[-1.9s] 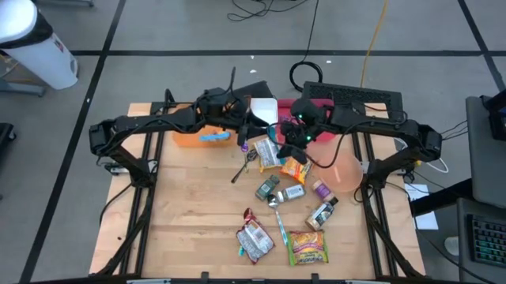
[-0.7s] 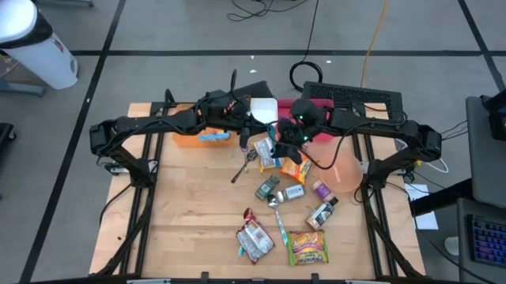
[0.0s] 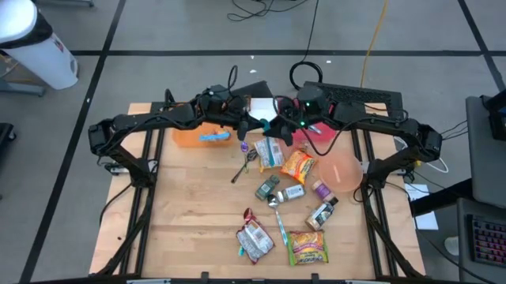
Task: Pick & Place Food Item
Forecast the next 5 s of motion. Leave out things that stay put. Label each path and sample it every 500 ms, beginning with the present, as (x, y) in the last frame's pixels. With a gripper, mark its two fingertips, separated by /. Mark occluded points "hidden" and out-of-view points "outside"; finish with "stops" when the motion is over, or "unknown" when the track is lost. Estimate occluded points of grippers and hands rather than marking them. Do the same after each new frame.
teal plastic spoon: (268, 142) (264, 134) (264, 117) (269, 112) (272, 111) (272, 111) (272, 111) (271, 110) (273, 110) (285, 104) (299, 108)
robot's left gripper: (264, 126)/(264, 126) (258, 117)/(258, 117) (255, 103)/(255, 103) (260, 99)/(260, 99) (262, 102)/(262, 102) (263, 103)/(263, 103) (263, 102)/(264, 102) (265, 106)/(267, 107) (261, 90)/(261, 91) (247, 70)/(246, 72) (253, 85)/(251, 89)
robot's right gripper: (262, 133)/(263, 127) (261, 121)/(263, 113) (266, 117)/(273, 109) (269, 124)/(277, 116) (273, 120)/(280, 113) (276, 117)/(277, 116) (275, 117)/(276, 117) (273, 119)/(274, 119) (275, 111)/(276, 110) (288, 108)/(289, 107) (301, 112)/(301, 111)

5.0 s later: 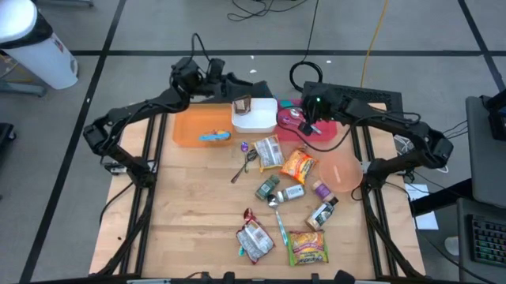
teal plastic spoon: (299, 108) (302, 118) (303, 121) (304, 119) (303, 122) stops
robot's left gripper: (253, 85)/(251, 89) (259, 93)/(261, 96) (259, 92)/(262, 95) (261, 97)/(263, 102) (261, 103)/(263, 108) (261, 104)/(263, 108) (261, 104)/(263, 109) (254, 107)/(254, 111) (225, 135)/(226, 141) (224, 161)/(225, 169) (234, 185)/(237, 192)
robot's right gripper: (301, 112)/(301, 111) (302, 121)/(303, 121) (303, 123)/(303, 122) (305, 120)/(305, 119) (304, 123)/(304, 123) (304, 125)/(305, 123) (303, 123)/(306, 120) (296, 110)/(302, 105) (281, 110)/(286, 106) (257, 132)/(261, 128) (261, 175)/(260, 168)

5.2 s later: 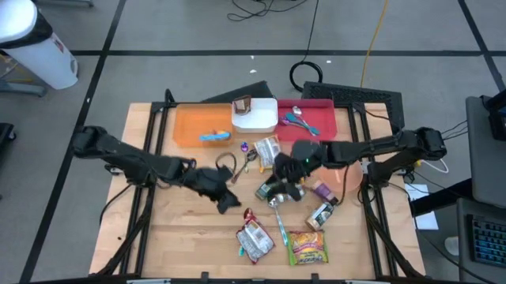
robot's left gripper: (238, 200)/(242, 206) (243, 231)/(248, 236) (240, 227)/(245, 231) (240, 222)/(245, 227) (245, 231)/(250, 236) (246, 233)/(251, 237) (249, 234)/(251, 236) (247, 237)/(249, 239) (246, 237)/(247, 238) (246, 232)/(248, 234) (246, 231)/(249, 233)
robot's right gripper: (267, 193)/(266, 185) (278, 210)/(276, 201) (285, 208)/(283, 202) stops

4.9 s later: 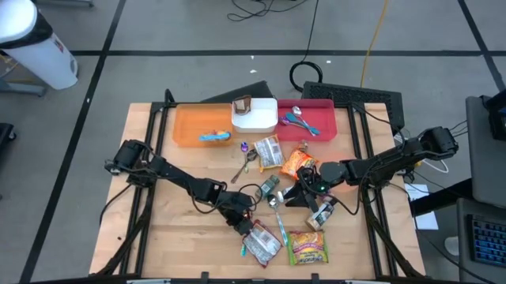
red and silver snack packet: (262, 243) (262, 243) (262, 243) (262, 243) (263, 243) (263, 243) (257, 243) (247, 209) (239, 180) (242, 173) (252, 181)
robot's left gripper: (247, 232)/(249, 234) (245, 230)/(250, 235) (243, 235)/(248, 240) (243, 236)/(249, 241) (244, 240)/(250, 243) (250, 243)/(250, 243) (251, 240)/(251, 240) (249, 205)/(249, 205) (232, 169)/(232, 169) (236, 167)/(236, 167) (255, 197)/(255, 197)
robot's right gripper: (285, 205)/(283, 199) (285, 205)/(283, 199) (285, 205)/(283, 198) (285, 205)/(283, 198) (285, 205)/(284, 199) (285, 205)/(284, 199) (286, 206)/(284, 199) (286, 206)/(284, 199) (286, 206)/(284, 199) (281, 193)/(278, 187) (281, 183)/(276, 175)

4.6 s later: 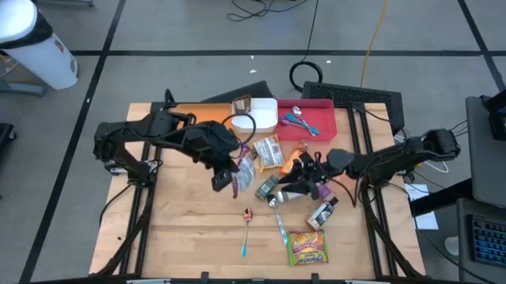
red and silver snack packet: (243, 171) (254, 184) (265, 196) (272, 204) (272, 204) (270, 202) (269, 199) (270, 195) stops
robot's left gripper: (239, 171)/(239, 171) (258, 202)/(258, 202) (271, 205)/(271, 205) (274, 197)/(274, 197) (273, 197)/(273, 197) (274, 191)/(275, 193) (274, 183)/(276, 190) (270, 177)/(273, 185) (270, 185)/(273, 193) (271, 185)/(273, 189) (272, 187)/(272, 187)
robot's right gripper: (281, 189)/(278, 183) (280, 180)/(275, 172) (281, 186)/(275, 177) (283, 194)/(277, 186) (281, 191)/(279, 189) (280, 190)/(280, 190) (279, 189)/(279, 189) (278, 188)/(278, 188) (277, 184)/(277, 184) stops

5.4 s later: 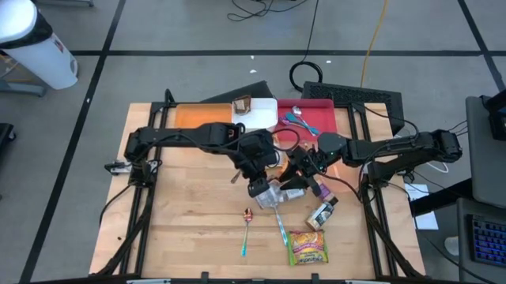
red and silver snack packet: (269, 193) (247, 174) (236, 135) (218, 98) (222, 112) (225, 115) (224, 116) (228, 119) (226, 121) stops
robot's left gripper: (268, 187)/(268, 187) (245, 168)/(245, 168) (231, 128)/(231, 128) (217, 94)/(217, 94) (220, 102)/(220, 102) (223, 105)/(223, 105) (221, 107)/(221, 107) (225, 112)/(225, 112) (226, 115)/(226, 115) (232, 109)/(234, 109) (228, 109)/(231, 109)
robot's right gripper: (280, 188)/(276, 183) (277, 171)/(273, 163) (276, 160)/(274, 153) (272, 145)/(274, 139) (272, 138)/(275, 132) (275, 139)/(277, 133) (276, 142)/(278, 136) stops

